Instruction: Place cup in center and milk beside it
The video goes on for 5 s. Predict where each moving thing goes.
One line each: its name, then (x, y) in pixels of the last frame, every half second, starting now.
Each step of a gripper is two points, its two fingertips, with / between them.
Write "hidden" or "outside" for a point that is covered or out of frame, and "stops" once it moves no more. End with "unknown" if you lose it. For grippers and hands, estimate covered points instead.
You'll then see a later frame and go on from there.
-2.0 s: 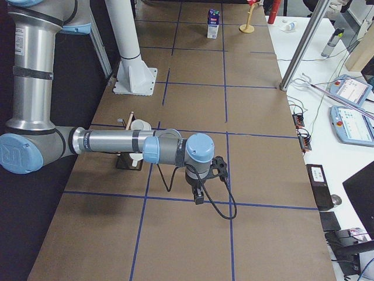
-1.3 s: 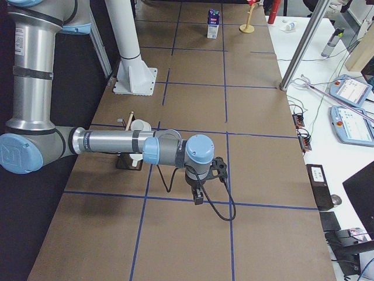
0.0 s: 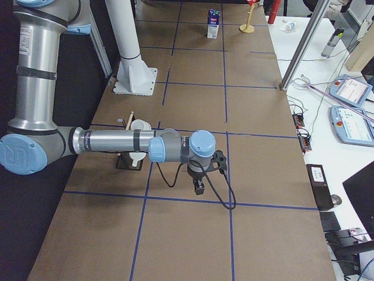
white cup with dark handle: hidden hidden (200, 163) (200, 160) (201, 155) (204, 121) (207, 87) (210, 81) (212, 82) stops
robot's right gripper: (193, 170)/(197, 190) (197, 159)/(200, 177) (201, 156)/(204, 173) (202, 161)/(204, 173) (204, 160)/(204, 161) (205, 121)/(205, 122) (206, 86)/(205, 87) (208, 83)/(208, 84) (211, 84)/(211, 85) (212, 81)/(211, 83) (216, 74)/(210, 84)

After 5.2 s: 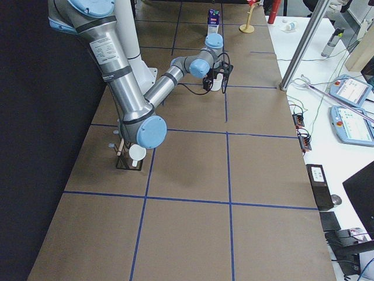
blue and white milk carton: (213, 24) (213, 24) (213, 24) (215, 25) (218, 32) (219, 49) (219, 63) (218, 66) stops
robot's left gripper: outside/(213, 4) (215, 10)/(214, 15) (214, 14)/(213, 19) (214, 17)/(214, 21) (219, 22)/(219, 24) (220, 41)/(220, 43) (219, 54)/(219, 58) (218, 59)/(218, 62) (218, 58)/(218, 63) (219, 40)/(219, 47) (215, 17)/(214, 22)
robot's right gripper: (214, 79)/(208, 91) (211, 85)/(205, 97) (210, 85)/(204, 97) (210, 85)/(204, 97) (208, 85)/(202, 97) (205, 91)/(199, 103) (202, 96)/(196, 108) (202, 96)/(196, 109) (202, 96)/(196, 109) (202, 100)/(197, 113) (201, 122)/(198, 137)

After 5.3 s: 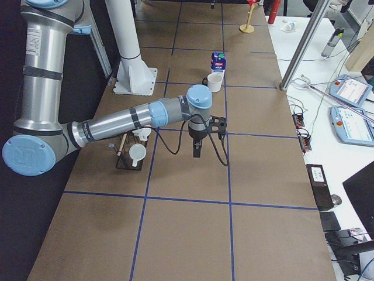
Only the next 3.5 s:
robot's left gripper: (216, 4)/(213, 10) outside outside outside outside outside stops
robot's right gripper: (199, 138)/(197, 155) (194, 159)/(194, 180) (192, 160)/(193, 182) (191, 160)/(192, 181) (190, 162)/(191, 183) (189, 165)/(190, 186) (190, 164)/(191, 184) (191, 163)/(192, 183)

